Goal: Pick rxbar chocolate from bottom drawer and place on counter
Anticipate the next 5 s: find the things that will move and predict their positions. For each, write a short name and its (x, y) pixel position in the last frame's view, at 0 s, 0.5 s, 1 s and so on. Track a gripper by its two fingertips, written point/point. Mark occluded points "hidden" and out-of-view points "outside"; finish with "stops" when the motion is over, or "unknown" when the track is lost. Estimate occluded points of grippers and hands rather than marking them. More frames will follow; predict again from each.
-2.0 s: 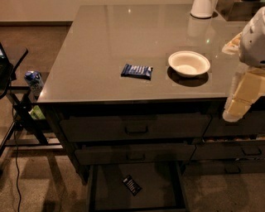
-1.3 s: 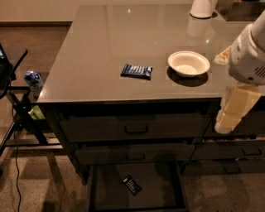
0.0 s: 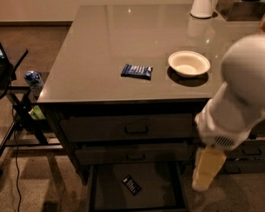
robot gripper: (199, 189)/(196, 120) (196, 206)/(193, 137) (188, 210)/(187, 159) (180, 210)/(181, 170) (176, 210)/(179, 174) (170, 210)/(173, 177) (161, 210)/(165, 179) (158, 210)/(164, 180) (156, 210)/(163, 181) (153, 210)/(163, 182) (152, 210)/(163, 183)

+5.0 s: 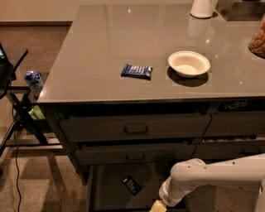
robot gripper: (152, 210)/(163, 183) (150, 210)/(161, 186) (145, 210)/(159, 188) (144, 210)/(158, 187) (141, 210)/(156, 187) (133, 210)/(151, 187) (127, 210)/(147, 185) (125, 209)/(146, 185) (125, 208)/(145, 185) (124, 207)/(144, 185) (123, 207)/(144, 185)

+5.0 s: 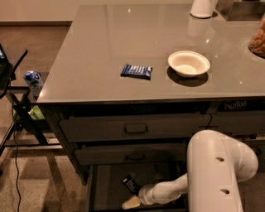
robot gripper: (123, 207)/(144, 185) (119, 204)/(140, 185) (117, 202)/(139, 182) (115, 200)/(137, 179) (116, 198)/(137, 177) (118, 198)/(140, 178) (118, 198)/(140, 177) (120, 196)/(140, 177) (125, 192)/(140, 177) (128, 188)/(139, 177) (129, 187)/(138, 178)

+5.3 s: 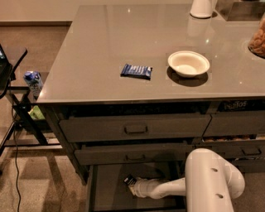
black rxbar chocolate bar: (133, 184) (128, 190) (126, 193) stops
robot gripper: (129, 187)/(137, 179) (128, 188)/(132, 184) (127, 187)/(130, 185) (127, 187)/(129, 185) (126, 187)/(129, 185) (124, 189)/(131, 183) (119, 194)/(137, 179) (117, 197)/(140, 177) (116, 201)/(140, 179) (116, 204)/(139, 182) (115, 204)/(139, 181)

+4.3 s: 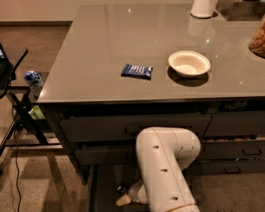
robot gripper: (116, 204)/(139, 182) (115, 204)/(139, 181) (114, 204)/(138, 182) (114, 204)/(138, 182) (115, 202)/(137, 183) (116, 200)/(136, 184) (116, 199)/(136, 185) (116, 199)/(136, 185) (120, 195)/(135, 184) (124, 192)/(134, 183) (123, 191)/(133, 183)

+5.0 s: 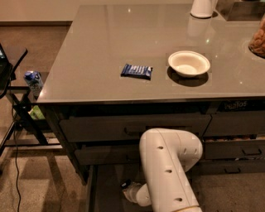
black rxbar chocolate bar: (130, 190) (129, 188) (128, 187) (128, 188) (129, 189) (132, 189) (134, 188) (132, 188) (128, 188) (125, 188) (122, 185)
robot gripper: (123, 191)/(133, 183) (122, 189)/(132, 181) (121, 187)/(130, 179) (121, 188)/(130, 180) (122, 189)/(131, 180) (125, 188)/(134, 180) (126, 188)/(136, 180) (125, 187)/(134, 179) (120, 187)/(130, 178) (118, 187)/(127, 178) (114, 185)/(124, 175)

